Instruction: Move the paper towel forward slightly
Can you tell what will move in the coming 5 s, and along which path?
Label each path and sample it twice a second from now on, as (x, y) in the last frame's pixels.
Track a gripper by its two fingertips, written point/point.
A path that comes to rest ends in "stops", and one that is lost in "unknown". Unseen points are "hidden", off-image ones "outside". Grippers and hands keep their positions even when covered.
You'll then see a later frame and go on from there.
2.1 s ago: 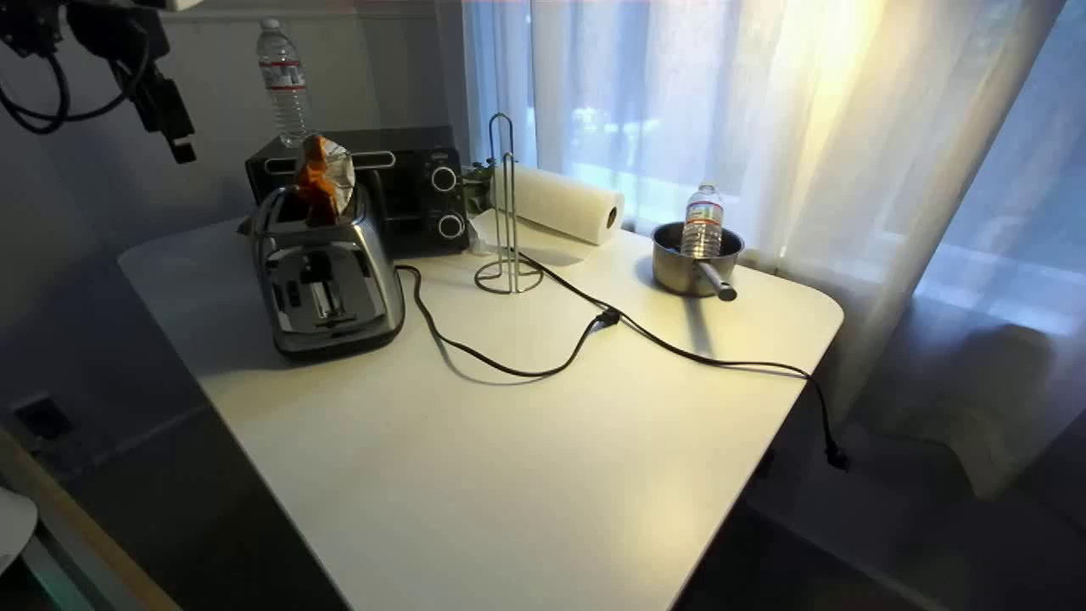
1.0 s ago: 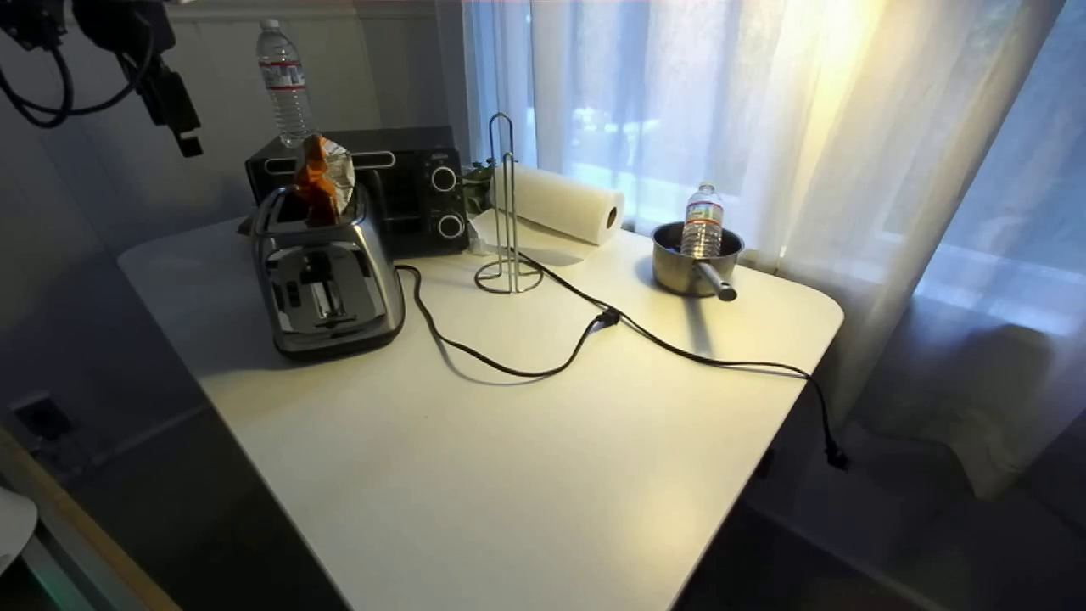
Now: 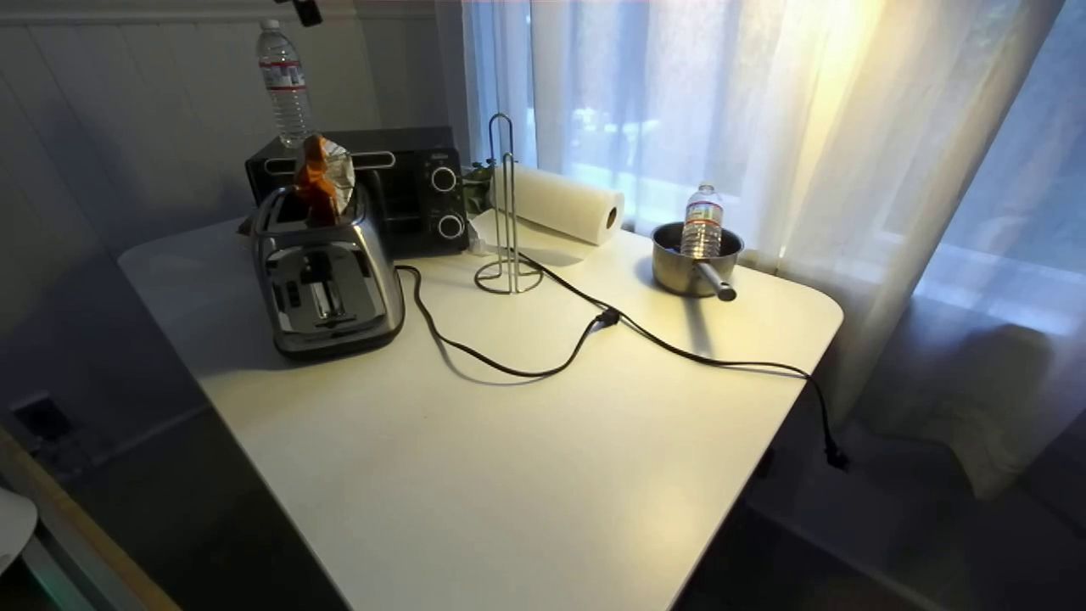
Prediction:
gripper: (315, 21)/(290, 1) (410, 28)/(376, 6) (470, 48)/(436, 22) (470, 44)/(436, 18) (492, 71)/(461, 43) (539, 106)/(510, 76) (572, 138)/(544, 106) (586, 158)/(559, 125) (612, 174)/(585, 142) (615, 178)/(585, 149) (610, 202)/(573, 179)

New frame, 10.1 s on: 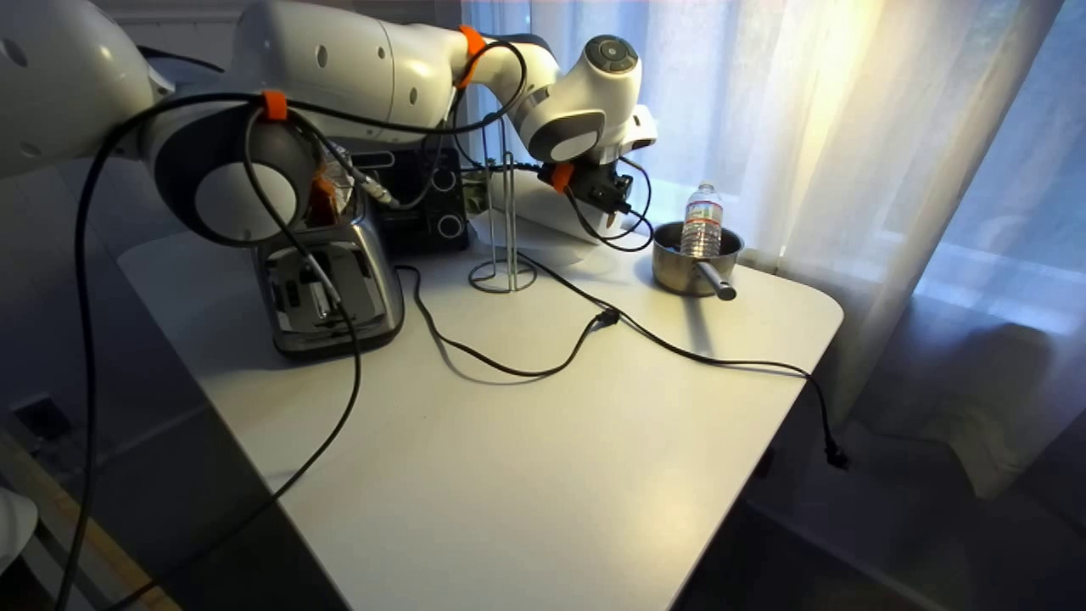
gripper: (608, 207)/(572, 190) (590, 211)/(573, 202) (573, 243)/(550, 230) (586, 239)/(550, 218) (590, 214)/(554, 192) (608, 201)/(573, 180) (609, 200)/(577, 178) (604, 206)/(580, 190) (604, 216)/(575, 199) (595, 236)/(563, 219) (589, 273)/(554, 258)

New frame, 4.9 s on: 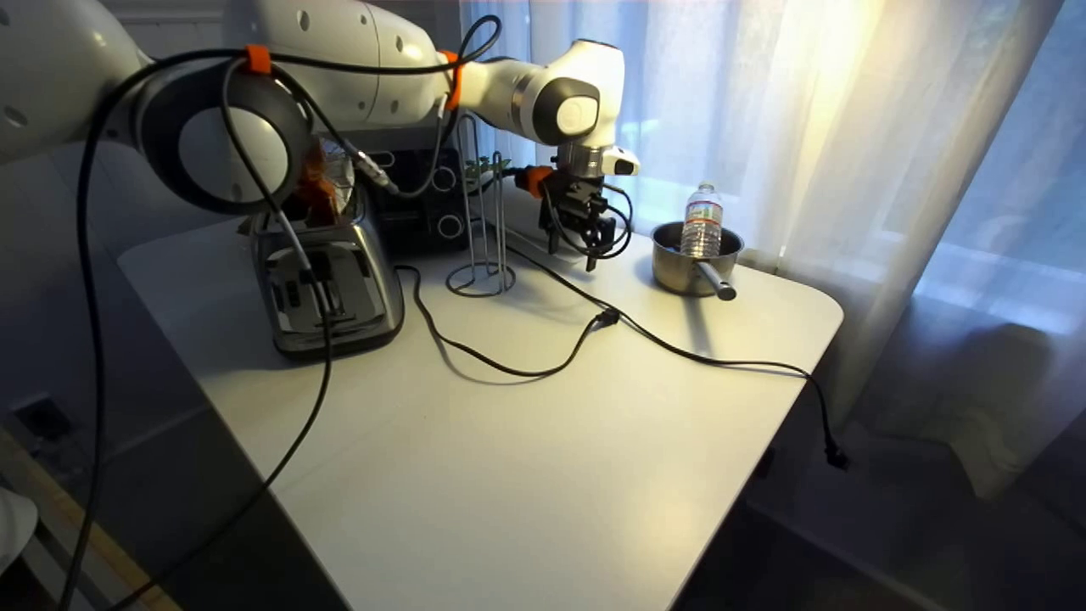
gripper: (589, 270)/(555, 255) (588, 269)/(550, 254) (585, 236)/(548, 219) (593, 213)/(557, 195) (611, 195)/(577, 176) (615, 206)/(582, 186) (608, 218)/(576, 197) (598, 231)/(564, 212) (586, 244)/(550, 225) (582, 240)/(546, 220) (586, 219)/(549, 200)

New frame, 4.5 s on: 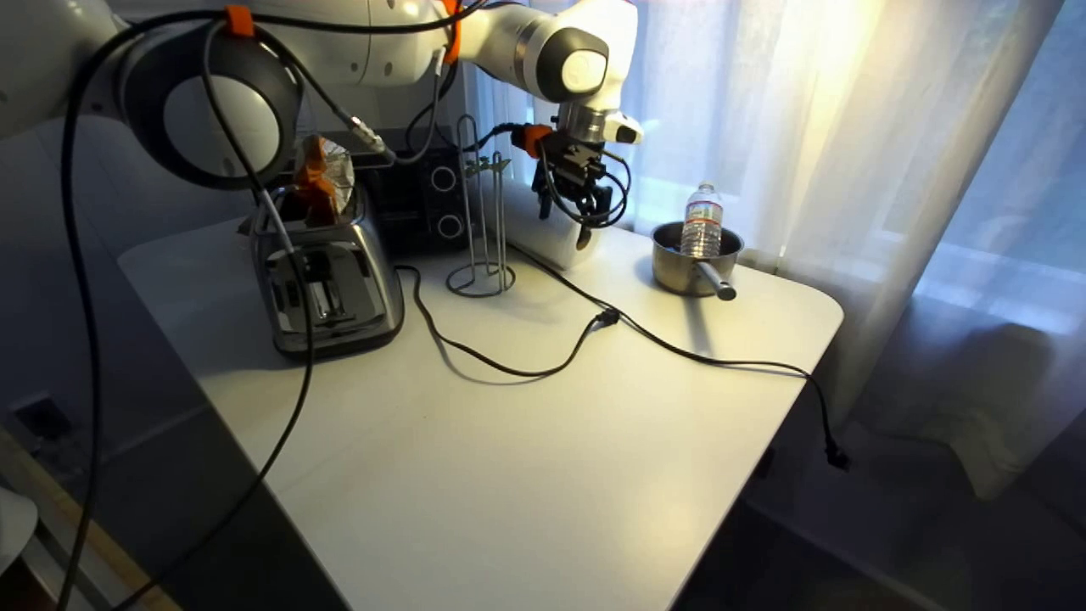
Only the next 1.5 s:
gripper: (582, 240)/(546, 221) (586, 221)/(549, 202) (589, 190)/(552, 171) (604, 143)/(564, 126)

